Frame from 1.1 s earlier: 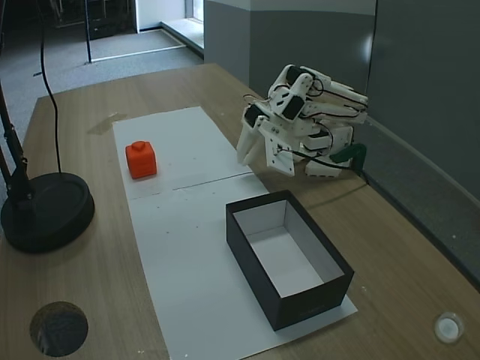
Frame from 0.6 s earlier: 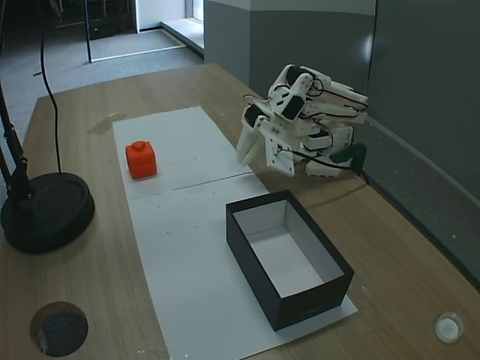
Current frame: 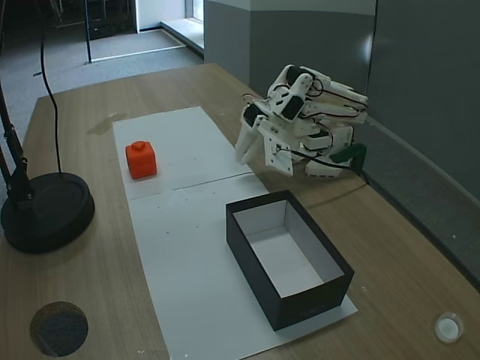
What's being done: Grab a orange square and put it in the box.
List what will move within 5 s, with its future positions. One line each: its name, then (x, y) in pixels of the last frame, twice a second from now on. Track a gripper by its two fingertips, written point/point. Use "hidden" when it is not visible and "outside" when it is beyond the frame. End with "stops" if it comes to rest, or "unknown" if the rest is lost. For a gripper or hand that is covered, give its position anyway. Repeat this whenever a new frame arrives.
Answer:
orange cube: (141, 160) (141, 160) (141, 160) (141, 160) (141, 160) (141, 160) (141, 160) (143, 160) (154, 160) (209, 164) (263, 167)
white robot gripper: (237, 160)/(242, 164) (189, 116)/(210, 132) (143, 107)/(178, 121) (117, 142)/(157, 143) (119, 148)/(156, 149) (120, 147)/(157, 147) (122, 147)/(157, 146) (126, 161)/(156, 160) (142, 167)/(166, 163) (202, 175)/(218, 167) (262, 183)/(269, 171)

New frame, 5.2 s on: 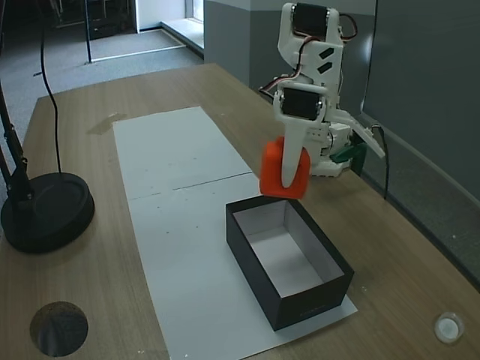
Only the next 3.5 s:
orange cube: (285, 169) (293, 181) (298, 191) (294, 196) (289, 221) (284, 246) (283, 251) (283, 251)
white robot gripper: (287, 187)/(290, 173) (295, 201)/(297, 185) (301, 212)/(302, 194) (294, 198)/(294, 183) (269, 128)/(270, 122) (244, 58)/(245, 62) (242, 48)/(243, 53) (220, 105)/(222, 109)

